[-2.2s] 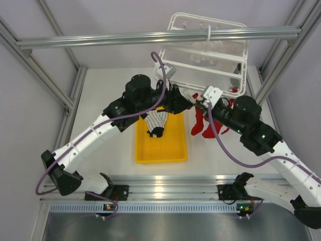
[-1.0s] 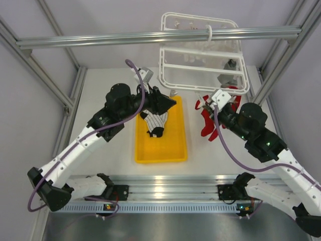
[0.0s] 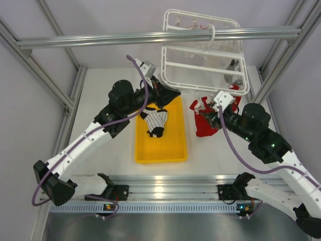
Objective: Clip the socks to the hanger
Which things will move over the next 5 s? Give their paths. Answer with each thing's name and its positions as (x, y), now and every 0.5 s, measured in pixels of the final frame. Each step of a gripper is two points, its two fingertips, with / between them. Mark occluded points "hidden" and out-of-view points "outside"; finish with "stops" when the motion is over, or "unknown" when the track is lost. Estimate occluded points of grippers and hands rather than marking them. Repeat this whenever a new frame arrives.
red patterned sock: (203, 116) (186, 110) (191, 114) (192, 114) (194, 114) (192, 114) (191, 114) (193, 114) (189, 111) (193, 107) (192, 109)
robot's left gripper: (179, 91)/(180, 91) (178, 92)/(178, 92) (174, 93)/(174, 93) (175, 95)/(175, 95) (172, 95)/(175, 97) (165, 88)/(174, 91) (171, 88)/(179, 90) (175, 91)/(180, 92) (174, 90)/(175, 90) stops
robot's right gripper: (201, 112)/(207, 105) (191, 111)/(195, 103) (180, 102)/(187, 93) (176, 101)/(182, 91) (176, 97)/(178, 94) (176, 97)/(178, 95) (175, 98)/(177, 96) (175, 98)/(177, 96) (171, 106)/(180, 95) (167, 136)/(170, 127) (152, 139)/(156, 129)

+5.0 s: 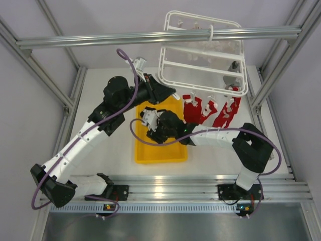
black-and-white striped sock: (152, 122) (155, 129) (157, 137) (159, 140) (160, 138) (164, 134) (175, 127) (186, 120) (191, 116) (188, 115) (187, 114)
black-and-white striped sock: (160, 123) (162, 130) (164, 138) (164, 141) stops
robot's left gripper: (173, 89)/(174, 89) (173, 89)/(174, 89) (173, 89)/(175, 89) (173, 89)/(175, 90) (174, 90)/(175, 90) (174, 90)/(176, 91) (175, 91)/(176, 91) (176, 93)/(178, 93) (176, 94)/(177, 95) stops
robot's right gripper: (152, 139)/(156, 129) (157, 143)/(158, 142) (159, 145)/(160, 138) (149, 138)/(151, 128) (152, 137)/(152, 136) (157, 133)/(157, 132) (174, 126)/(174, 125) (185, 118)/(185, 117) (189, 115)/(189, 114) (187, 113)/(188, 112) (185, 111)/(186, 110)

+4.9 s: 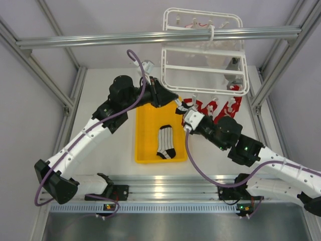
red patterned sock: (191, 111) (189, 111) (190, 109) (200, 108) (212, 108) (213, 109) (213, 109) (211, 110) (213, 109) (215, 109) (215, 103)
black-and-white striped sock: (187, 114) (187, 113) (186, 111) (193, 111) (204, 114) (207, 118) (206, 118) (206, 118) (207, 118) (210, 116) (212, 108)
robot's left gripper: (176, 95)/(178, 96) (176, 96)/(178, 96) (177, 96)/(179, 97) (169, 94)/(177, 96) (155, 91)/(161, 94) (169, 94)/(173, 101) (178, 95)/(184, 103) (179, 92)/(183, 97) (177, 89)/(184, 96) (183, 96)/(184, 98) (181, 99)/(182, 101)
robot's right gripper: (185, 112)/(186, 111) (185, 109)/(185, 108) (185, 106)/(185, 105) (189, 106)/(189, 106) (204, 107)/(204, 107) (204, 111)/(204, 110) (203, 111)/(203, 110) (203, 111)/(203, 110) (204, 111)/(204, 110) (206, 108)/(206, 107) (209, 97)/(210, 95)

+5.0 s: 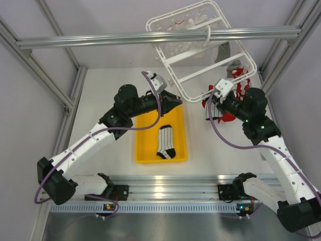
white clip hanger: (201, 51) (191, 54) (191, 55) (190, 56) (186, 57) (185, 58) (182, 58) (181, 57) (181, 56) (183, 55) (181, 52)
red patterned sock: (215, 103) (208, 104) (210, 109) (212, 113) (209, 112) (213, 108) (211, 109) (212, 107) (214, 105) (213, 105) (211, 103)
black-and-white striped sock: (213, 107) (204, 109) (197, 117) (190, 118) (190, 119) (194, 114) (194, 119) stops
robot's left gripper: (181, 99)/(182, 101) (184, 102)/(185, 105) (189, 103)/(189, 105) (190, 103)/(191, 105) (189, 101)/(190, 103) (189, 103)/(189, 105) (189, 103)/(189, 105) (182, 99)/(185, 107) (179, 100)/(186, 109) (180, 97)/(188, 105) (183, 100)/(187, 103)
robot's right gripper: (209, 97)/(211, 95) (207, 110)/(213, 100) (202, 117)/(206, 109) (186, 113)/(189, 108) (181, 112)/(184, 107) (180, 112)/(184, 105) (181, 109)/(182, 107) (183, 108)/(185, 105) (181, 107)/(183, 104) stops

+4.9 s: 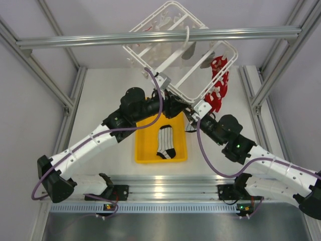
white clip hanger: (181, 52) (181, 53) (181, 54) (182, 55) (183, 54) (184, 54) (185, 53) (186, 51) stops
black-and-white striped sock: (193, 119) (195, 120) (195, 120) (197, 120) (198, 120) (199, 119) (200, 118) (199, 118) (197, 118) (196, 118) (200, 119)
robot's right gripper: (181, 106)/(183, 104) (182, 107)/(184, 105) (178, 111)/(184, 105) (181, 106)/(183, 104) (182, 105)/(184, 103) (182, 108)/(187, 102) (177, 132)/(182, 122) (169, 153)/(169, 142) (167, 146)/(159, 138) (171, 150)/(166, 146) (166, 150)/(166, 149)

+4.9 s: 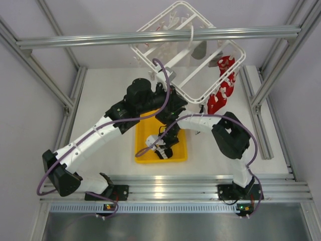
black-and-white striped sock: (165, 144) (163, 141) (162, 140) (162, 140) (169, 137) (179, 132) (191, 123) (192, 124) (191, 126) (191, 124) (190, 122)
robot's right gripper: (168, 149)/(167, 149) (160, 146)/(160, 144) (156, 144)/(157, 135) (156, 145)/(156, 140) (164, 148)/(164, 147) (172, 128)/(173, 127) (193, 117)/(193, 117) (188, 122)/(188, 121) (189, 121)/(190, 120) (188, 120)/(189, 120) (187, 118)/(188, 117)

